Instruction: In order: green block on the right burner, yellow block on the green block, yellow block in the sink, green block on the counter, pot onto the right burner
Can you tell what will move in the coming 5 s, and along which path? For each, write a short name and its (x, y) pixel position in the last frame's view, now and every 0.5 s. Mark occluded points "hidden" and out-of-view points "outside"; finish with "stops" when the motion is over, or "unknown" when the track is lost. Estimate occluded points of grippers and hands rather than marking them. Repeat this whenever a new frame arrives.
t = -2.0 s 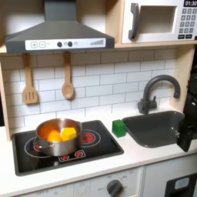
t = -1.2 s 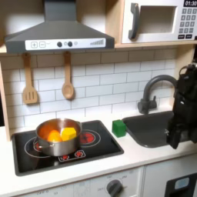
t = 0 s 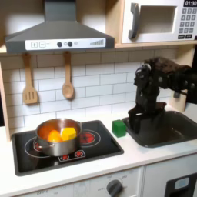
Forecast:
green block: (119, 128) (119, 128) (119, 128) (119, 128) (119, 128) (119, 128) (119, 128) (119, 128) (118, 128) (115, 127) (112, 126)
gripper: (144, 128) (134, 127) (128, 124) (123, 120) (120, 119) (118, 123) (117, 127) (116, 128) (116, 128) (116, 125) (109, 124)

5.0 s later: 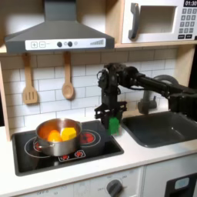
green block: (112, 126) (109, 129) (106, 132) (104, 135) stops
gripper: (109, 124) (102, 128) (101, 132) (101, 134) (102, 136) (104, 129) (105, 109) (96, 100) (82, 105) (75, 112) (72, 120)

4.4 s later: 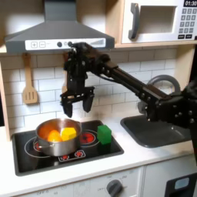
gripper: (76, 111) (72, 118) (70, 127) (70, 125) (65, 120) (64, 117) (68, 122) (68, 123) (62, 121) (63, 128) (68, 131)

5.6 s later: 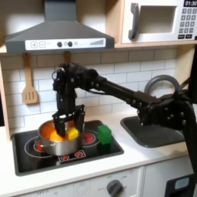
yellow block: (71, 137) (71, 137) (71, 137) (72, 137) (73, 136) (75, 136) (72, 136) (72, 136) (72, 136) (73, 130) (74, 121)
steel pot: (61, 137) (61, 137) (61, 137) (62, 136) (63, 136) (65, 135) (63, 135) stops
gripper: (68, 129) (68, 126) (63, 128) (64, 129) (70, 129) (72, 129) (68, 132) (69, 133) (69, 133) (68, 126) (69, 118)

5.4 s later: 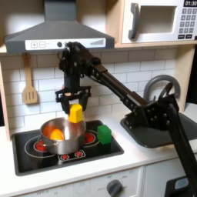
yellow block: (75, 113) (81, 107) (99, 105) (108, 109) (109, 113) (107, 115) (105, 117) (103, 119) (104, 119) stops
gripper: (73, 108) (79, 102) (97, 100) (106, 104) (110, 111) (108, 115) (101, 114) (101, 115) (102, 118) (103, 115) (102, 114)

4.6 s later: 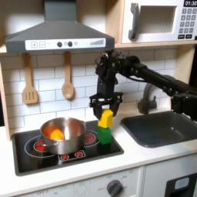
yellow block: (105, 119) (105, 120) (105, 122) stops
gripper: (103, 114) (102, 114) (102, 117) (104, 119) (103, 119) (102, 118) (104, 111) (103, 102) (113, 93) (146, 101) (167, 117)

